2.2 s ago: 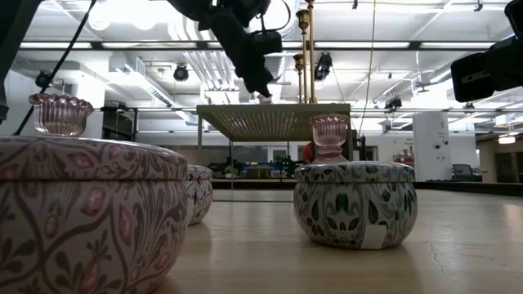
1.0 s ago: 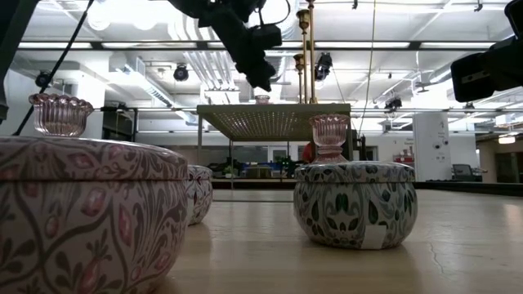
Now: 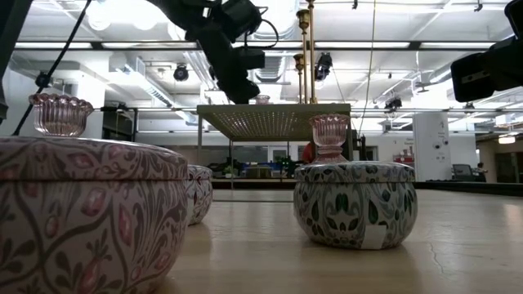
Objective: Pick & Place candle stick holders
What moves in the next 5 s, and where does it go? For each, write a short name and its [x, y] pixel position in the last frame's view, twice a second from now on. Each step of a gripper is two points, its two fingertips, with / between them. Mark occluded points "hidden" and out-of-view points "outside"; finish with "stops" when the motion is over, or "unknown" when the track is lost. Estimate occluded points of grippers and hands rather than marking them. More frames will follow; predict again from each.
pink ribbed glass candlestick holder: [60, 163] [60, 163] [60, 163] [60, 163] [60, 163] [60, 163] [59, 163] [55, 164] [44, 165] [46, 159] [47, 151]
robot's left gripper: [244, 104]/[245, 106] [258, 97]/[259, 99] [259, 96]/[261, 98] [251, 81]/[252, 82] [212, 43]/[211, 41] outside [65, 52]/[14, 30] [48, 105]/outside [50, 125]/[17, 125] [48, 120]/[39, 119] [46, 109]/[37, 108]

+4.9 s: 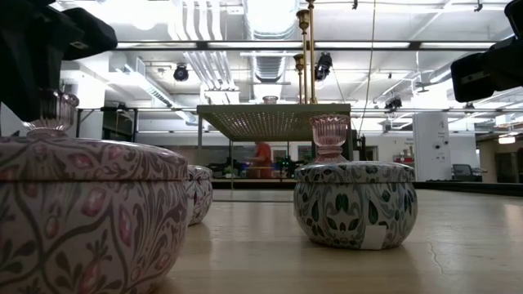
pink ribbed glass candlestick holder: [47, 155] [48, 136] [53, 116] [77, 72] [150, 43] [242, 58] [262, 86] [265, 103] [265, 104] [264, 103] [266, 100]
robot's left gripper: [46, 112]/[37, 111] [48, 91]/[39, 89] [49, 81]/[40, 78] [71, 19]/[63, 14] outside [246, 28]/[246, 28] [251, 71]/[252, 71] [260, 88]/[261, 88] [259, 80]/[260, 80] stops

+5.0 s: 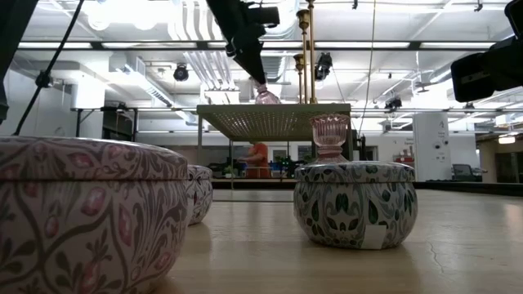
robot's left gripper: [260, 80]/[261, 81] [261, 80]/[262, 80] [261, 82]/[262, 83] [262, 75]/[264, 76] [236, 85]/[238, 87] [242, 109]/[245, 112] [250, 109]/[253, 111] [242, 101]/[244, 102] [280, 46]/[283, 43] [300, 32]/[304, 26] [301, 35]/[305, 29]

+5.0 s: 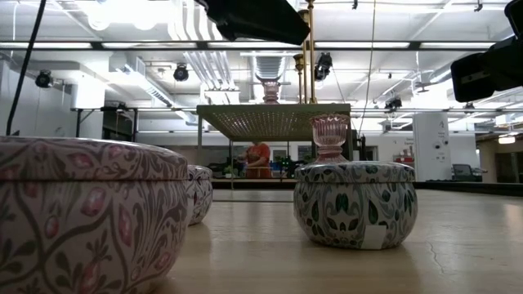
pink ribbed glass candlestick holder: [330, 167] [330, 167] [330, 167] [324, 168] [313, 167] [301, 165] [288, 163] [291, 76] [281, 48] [271, 51] [264, 64]
robot's left gripper: [301, 35]/[305, 29] [307, 26]/[311, 19] [329, 43]/[331, 37] [321, 111]/[322, 113] [295, 134]/[293, 137] [291, 137]/[291, 138] [288, 112]/[287, 112] [275, 42]/[275, 41] outside [256, 26]/[256, 26] [254, 34]/[254, 34]

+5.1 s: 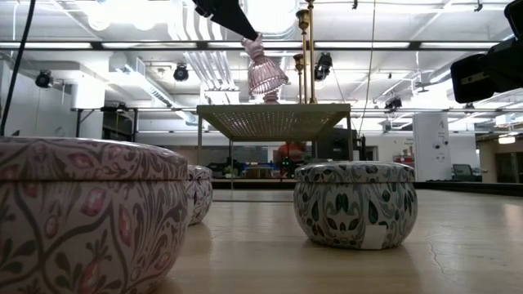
pink ribbed glass candlestick holder: [263, 67] [259, 77] [263, 85] [271, 90] stops
robot's left gripper: [254, 35]/[254, 35] [252, 43]/[252, 43] [253, 58]/[253, 58] [265, 68]/[265, 69] [268, 67]/[268, 67] [266, 60]/[266, 60] [267, 61]/[268, 62] [272, 52]/[273, 53] [273, 52]/[274, 52] [252, 62]/[253, 63] [257, 78]/[258, 79]

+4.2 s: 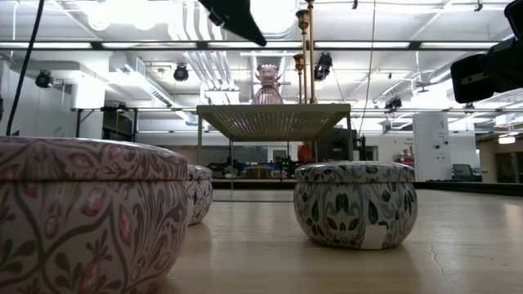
robot's left gripper: [264, 42]/[265, 43] [250, 75]/[251, 76] [261, 75]/[262, 76] [239, 87]/[239, 87] [218, 61]/[213, 50] [189, 65]/[169, 36] [186, 69]/[166, 39] [186, 68]/[166, 38] [186, 68]/[166, 37] [185, 67]/[165, 37] [162, 69]/[134, 27]

